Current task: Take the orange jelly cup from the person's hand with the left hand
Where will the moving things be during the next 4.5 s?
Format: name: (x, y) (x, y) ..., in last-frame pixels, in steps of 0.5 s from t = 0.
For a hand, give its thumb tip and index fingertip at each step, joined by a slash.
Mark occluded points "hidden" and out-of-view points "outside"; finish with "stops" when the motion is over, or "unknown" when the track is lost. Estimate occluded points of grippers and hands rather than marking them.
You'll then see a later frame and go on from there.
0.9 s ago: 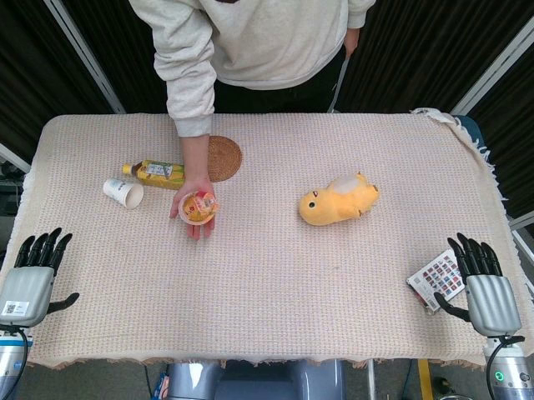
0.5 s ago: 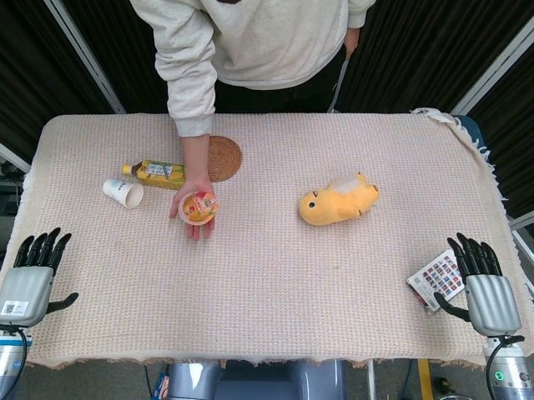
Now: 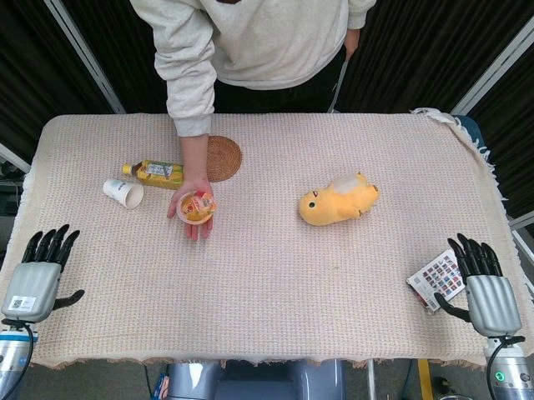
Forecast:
orange jelly cup: (196, 208) (197, 208) (198, 208) (198, 207) (197, 207) (200, 208) (205, 208) (176, 223) (152, 246) (156, 253)
left robot hand: (83, 292)/(78, 231) (119, 261)/(126, 200) (163, 237)/(178, 190) (195, 227)/(215, 192) (204, 222)/(224, 186) (204, 228)/(219, 198) (211, 225)/(225, 194) (181, 241)/(194, 211) (158, 262)/(168, 233) (156, 267)/(172, 237)

